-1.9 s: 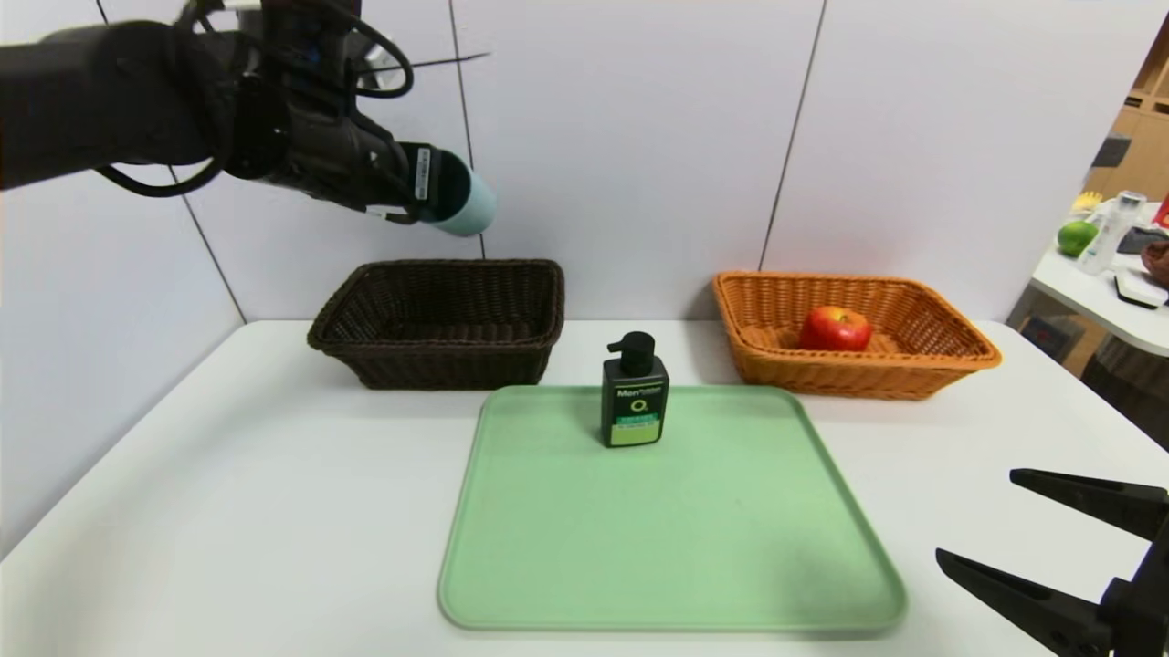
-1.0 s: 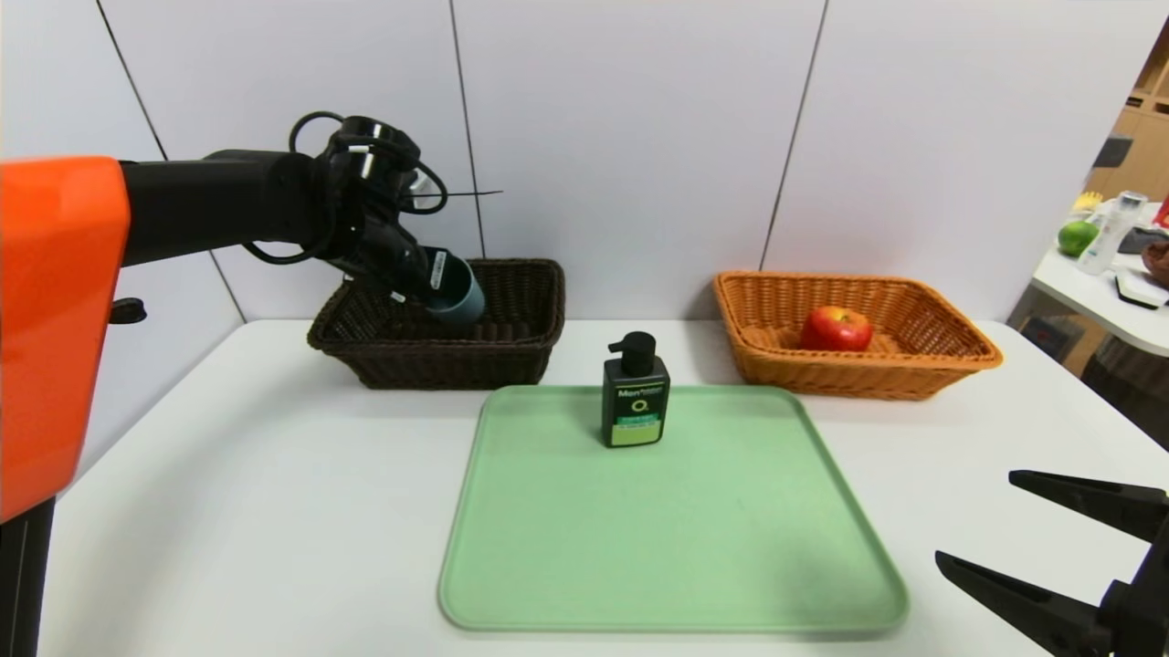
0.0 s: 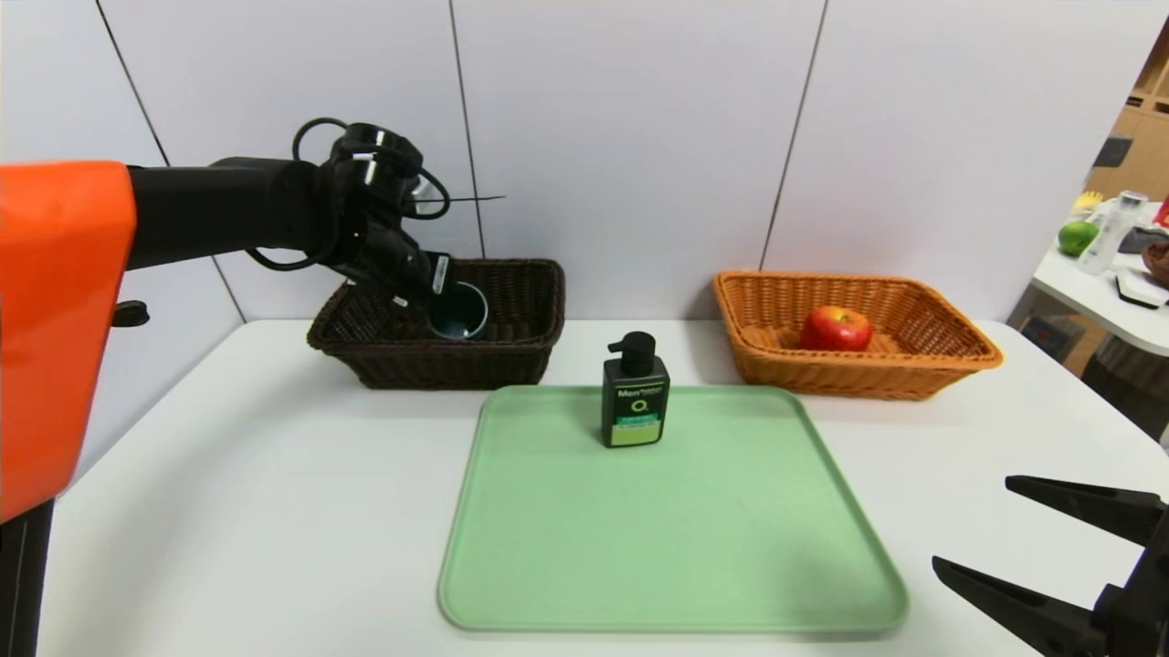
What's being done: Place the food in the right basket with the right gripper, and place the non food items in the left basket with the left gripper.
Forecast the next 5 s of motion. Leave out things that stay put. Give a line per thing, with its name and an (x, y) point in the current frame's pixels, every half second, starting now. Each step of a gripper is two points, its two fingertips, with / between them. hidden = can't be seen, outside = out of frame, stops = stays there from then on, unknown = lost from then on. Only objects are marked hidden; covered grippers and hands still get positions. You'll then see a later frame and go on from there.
light blue cup: (458, 312) (479, 327) stops
left gripper: (464, 296)/(413, 303) (502, 258)/(440, 258) (541, 248)/(469, 245) (560, 254)/(489, 245) (577, 284)/(521, 266) (579, 327)/(534, 300) (590, 359)/(552, 324) (615, 380)/(581, 338) (640, 400)/(610, 351) (646, 415)/(620, 363) (644, 419)/(623, 371)

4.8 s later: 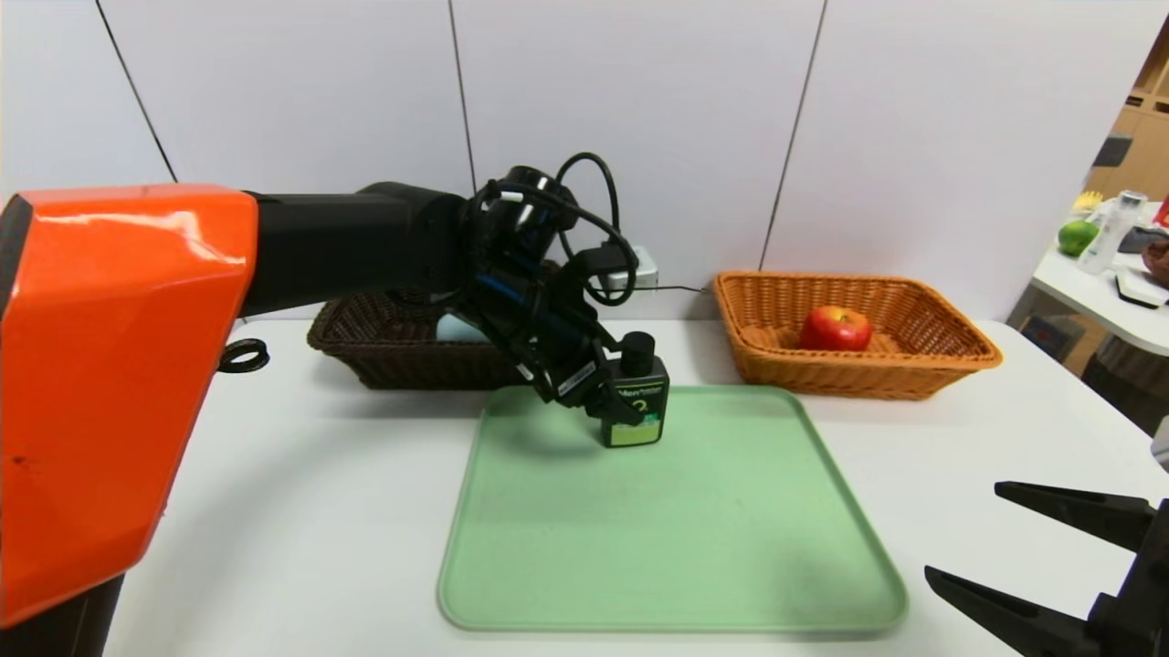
black pump bottle with green label: (634, 394) (633, 389) (632, 385) (632, 380) (632, 375) (630, 367) (628, 349) (621, 313) (613, 270) (561, 234) (513, 237)
left gripper: (645, 423)/(623, 370) (642, 413)/(623, 371) (639, 403)/(623, 372) (635, 393)/(621, 370) (630, 383)/(617, 362) (630, 372)/(617, 350) (627, 354)/(614, 333) (620, 316)/(607, 298) (611, 272)/(598, 257) (561, 236)/(546, 223) (517, 239)/(500, 228)

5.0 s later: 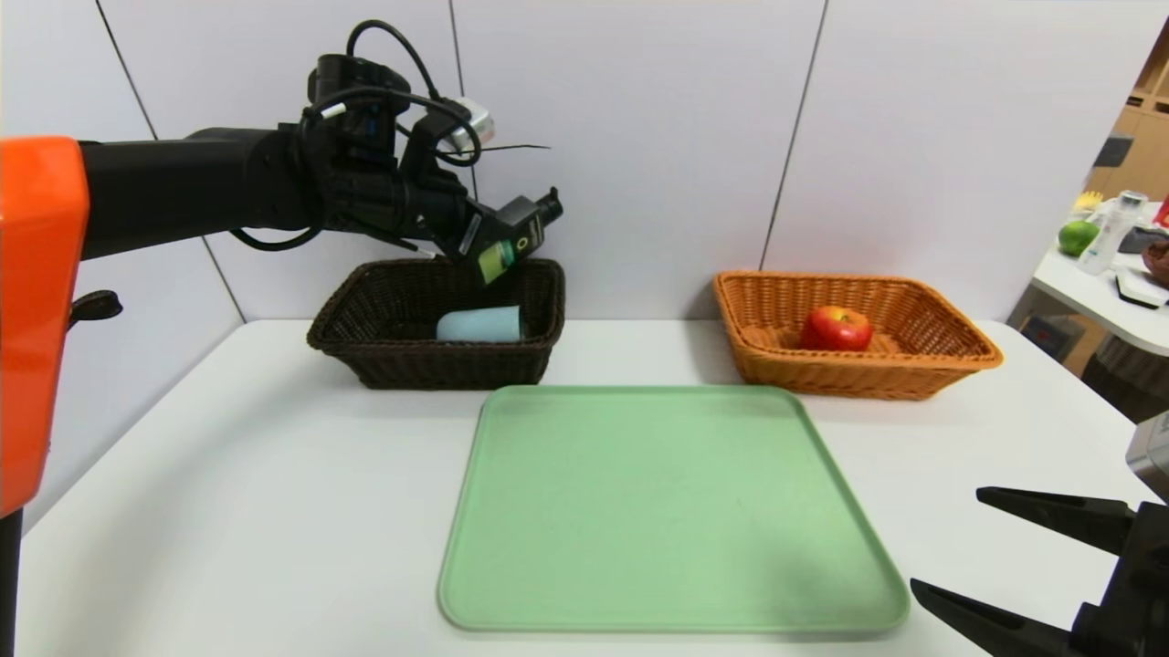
black pump bottle with green label: (513, 237) (501, 256) (493, 284) (486, 312) stops
left gripper: (517, 239)/(500, 228) (507, 256)/(490, 247) (511, 262)/(481, 247) (516, 267)/(471, 247) (477, 287)/(418, 259) (427, 311)/(353, 275) (377, 335)/(288, 292) (271, 406)/(156, 369) (153, 467)/(30, 434) (44, 531)/(0, 505) (32, 606)/(0, 584)
right gripper: (910, 582)/(975, 491) (908, 580)/(974, 491) (905, 578)/(970, 489) (901, 575)/(967, 486) (899, 552)/(972, 471) (898, 523)/(980, 452) (897, 495)/(987, 433) (956, 467)/(1065, 424) (1052, 459)/(1148, 429) outside outside

